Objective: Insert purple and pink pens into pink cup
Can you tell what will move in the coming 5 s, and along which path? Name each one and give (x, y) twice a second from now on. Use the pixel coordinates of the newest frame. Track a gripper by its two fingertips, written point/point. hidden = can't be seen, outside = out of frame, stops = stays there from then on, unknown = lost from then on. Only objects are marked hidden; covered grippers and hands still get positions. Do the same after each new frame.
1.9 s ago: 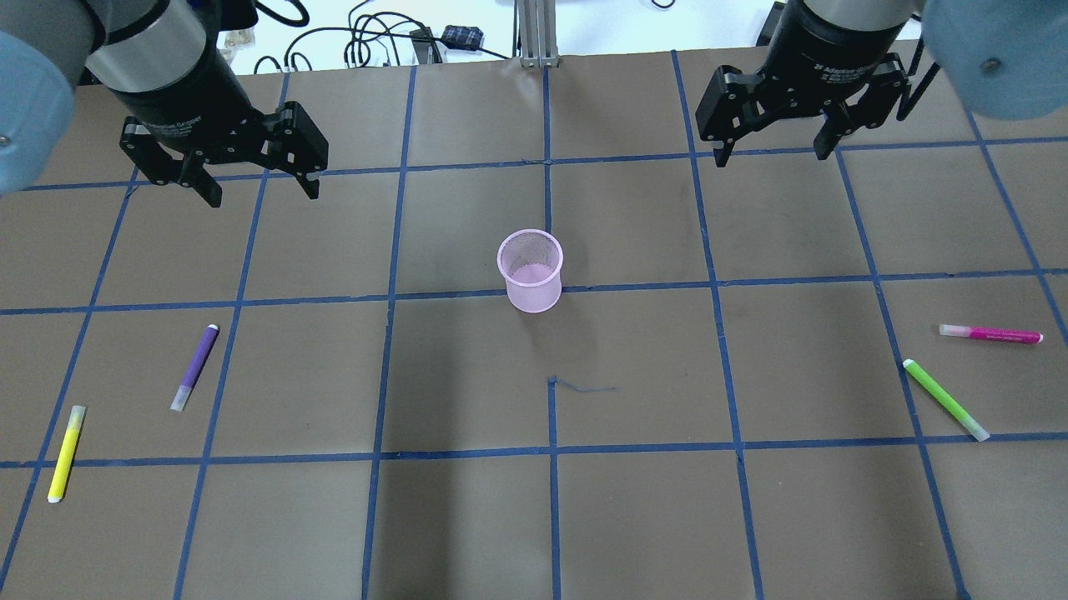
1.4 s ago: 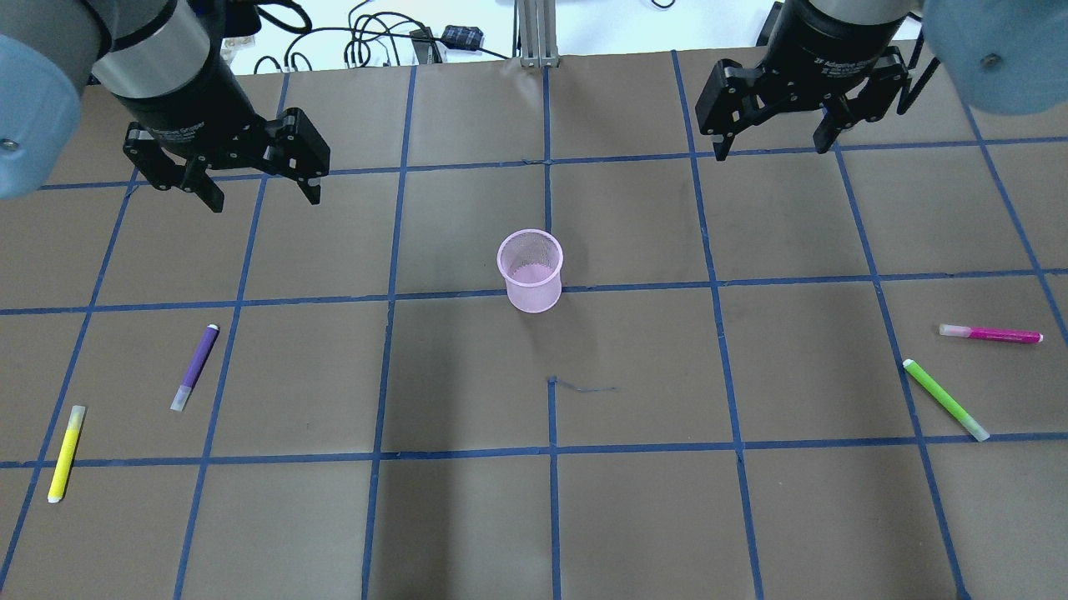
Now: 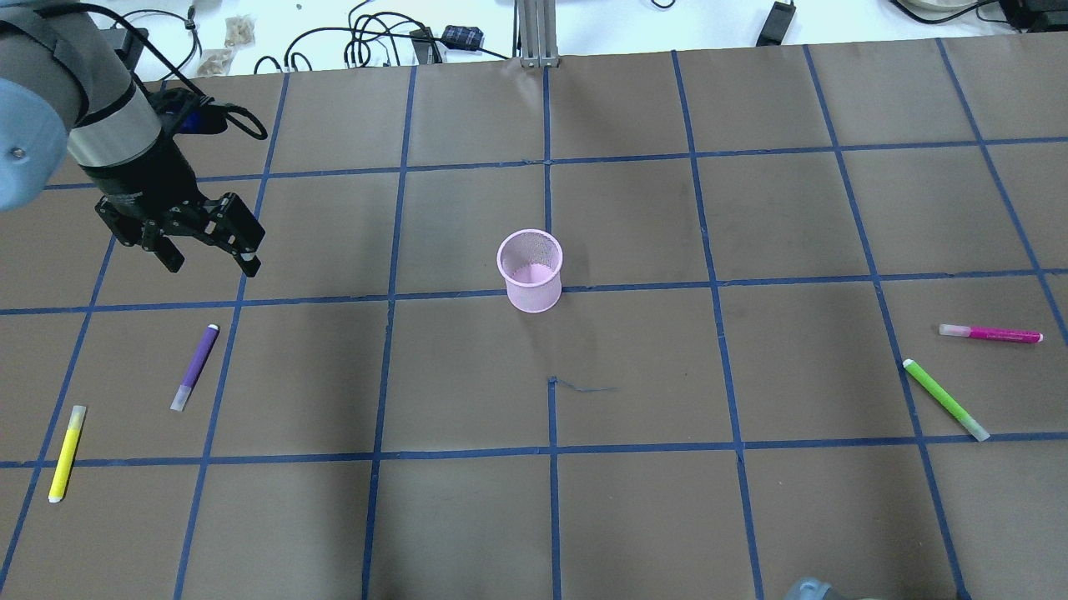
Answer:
robot's left gripper: (179, 283)/(244, 289) (169, 290)/(224, 307) (168, 304)/(214, 324) (170, 324)/(221, 338) (180, 325)/(230, 336) (187, 328)/(235, 338) (188, 329)/(235, 339) (195, 333)/(228, 340) (200, 335)/(224, 340) (204, 336)/(221, 340) (208, 336)/(218, 338)
robot's right gripper: outside outside (1062, 311)/(1046, 259) (1036, 343)/(1020, 293) (1027, 349)/(1011, 304) (1018, 344)/(1006, 313) (1014, 340)/(1006, 318) stops

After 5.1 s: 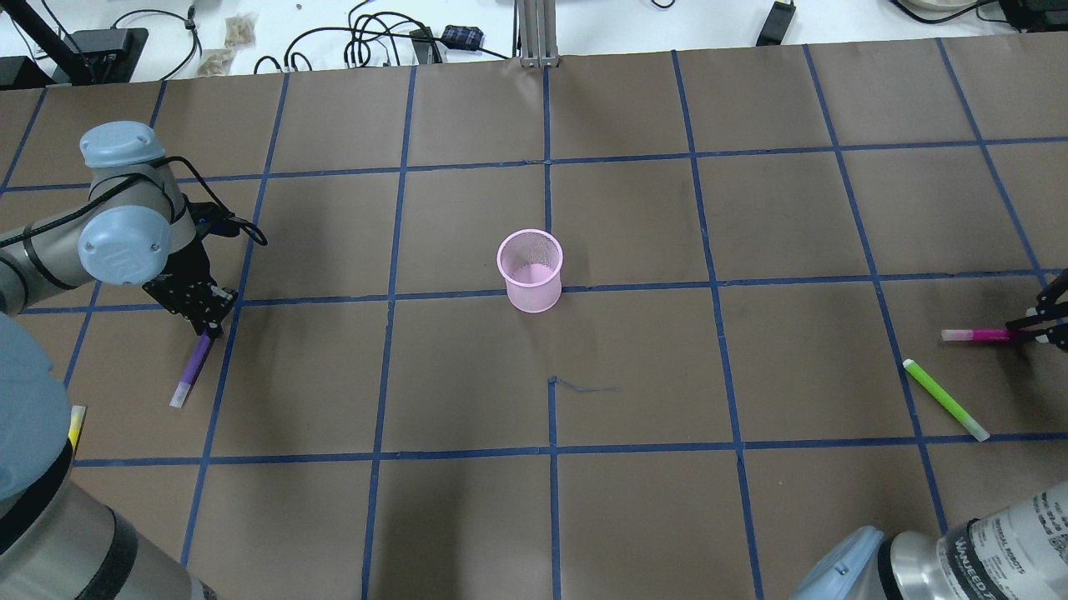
purple pen: (194, 365) (189, 358) (189, 356) (193, 352) (205, 341) (216, 329) (229, 319) (239, 312) (239, 309) (238, 306) (283, 254)
pink pen: (995, 335) (995, 335) (996, 327) (973, 302) (865, 269) (757, 235) (640, 227) (575, 235) (552, 249) (529, 258) (534, 261)
robot's left gripper: (208, 335)/(218, 337) (201, 327)/(211, 329) (203, 324)/(213, 326) (203, 322)/(214, 325) (207, 317)/(217, 320) (226, 292)/(236, 294) (241, 282)/(251, 283) (251, 273)/(262, 275) (246, 274)/(256, 275) (246, 267)/(256, 269) (272, 225)/(282, 225)
robot's right gripper: (1013, 336)/(1009, 326) (1012, 337)/(1008, 326) (1014, 336)/(1010, 326) (1024, 296)/(1020, 286) (908, 214)/(907, 205) (730, 214)/(735, 206) (600, 235)/(607, 226) (570, 223)/(578, 214) (554, 252)/(562, 243) (543, 254)/(559, 237) (578, 187)/(634, 143)

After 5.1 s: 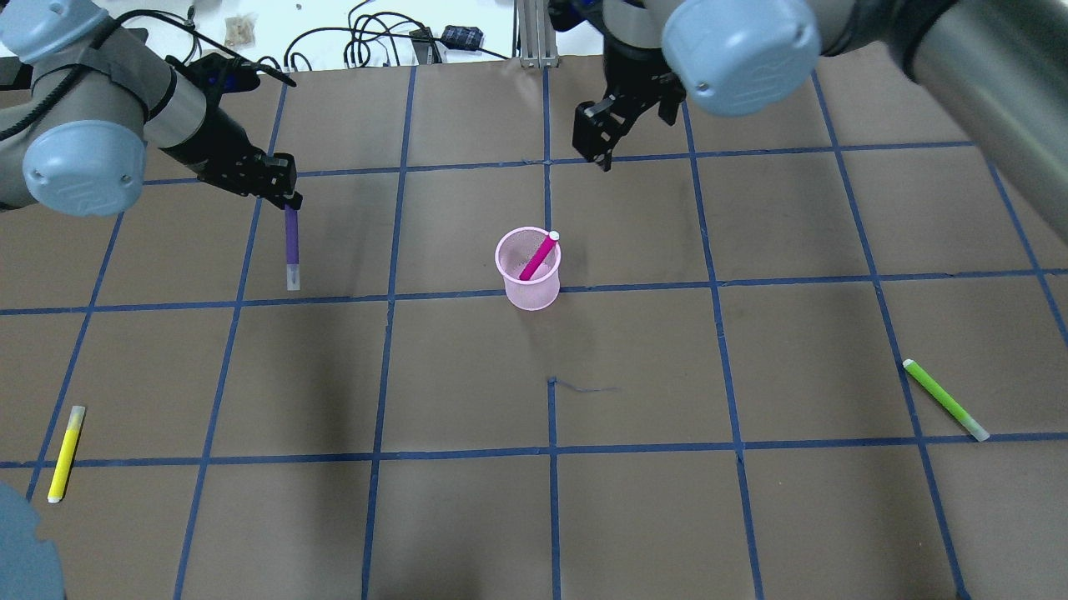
purple pen: (292, 243) (378, 196) (460, 154) (503, 189) (498, 212) (498, 223) (502, 224) (505, 220) (512, 223) (517, 237) (520, 256)
robot's left gripper: (286, 208)/(297, 208) (385, 130)/(396, 127) (448, 125)/(458, 118) (476, 160)/(486, 153) (473, 185)/(484, 180) (473, 189)/(483, 183) (480, 188)/(491, 183) (485, 178)/(496, 175) (492, 182)/(503, 179) (497, 197)/(509, 193) (488, 205)/(519, 196)
robot's right gripper: (603, 167)/(662, 125) (715, 155)/(791, 126) (748, 158)/(837, 146) (747, 158)/(836, 146) (748, 153)/(837, 141) (750, 156)/(839, 143) (750, 158)/(839, 145) (743, 162)/(833, 149) (735, 151)/(827, 149) stops

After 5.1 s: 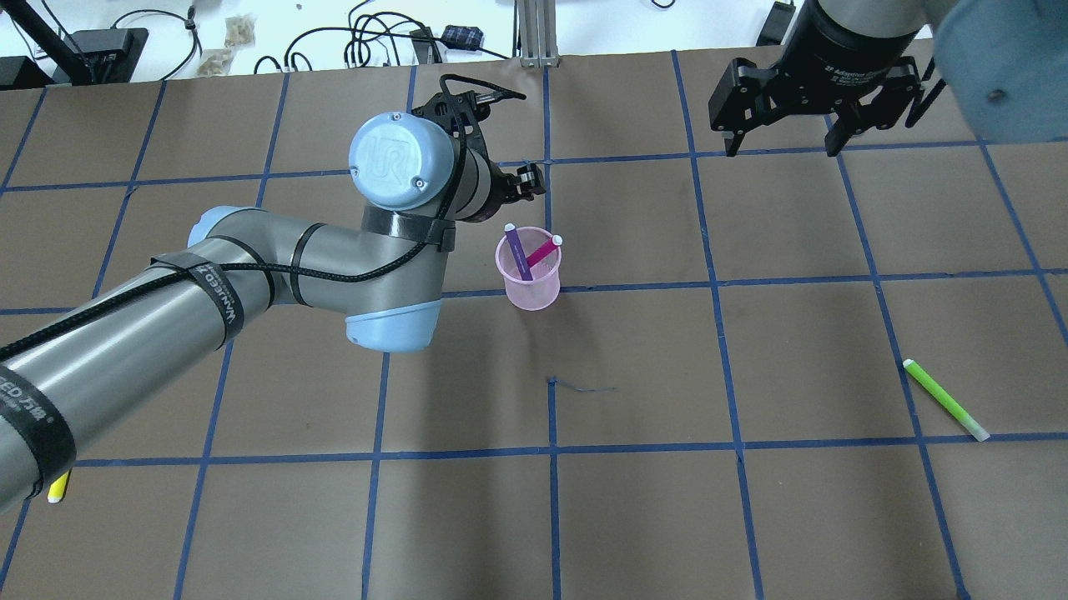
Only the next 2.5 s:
robot's left gripper: (483, 206)/(524, 194) (445, 182)/(506, 161) (340, 183)/(413, 170) (250, 212)/(335, 207) (248, 189)/(334, 185) (248, 166)/(333, 167)

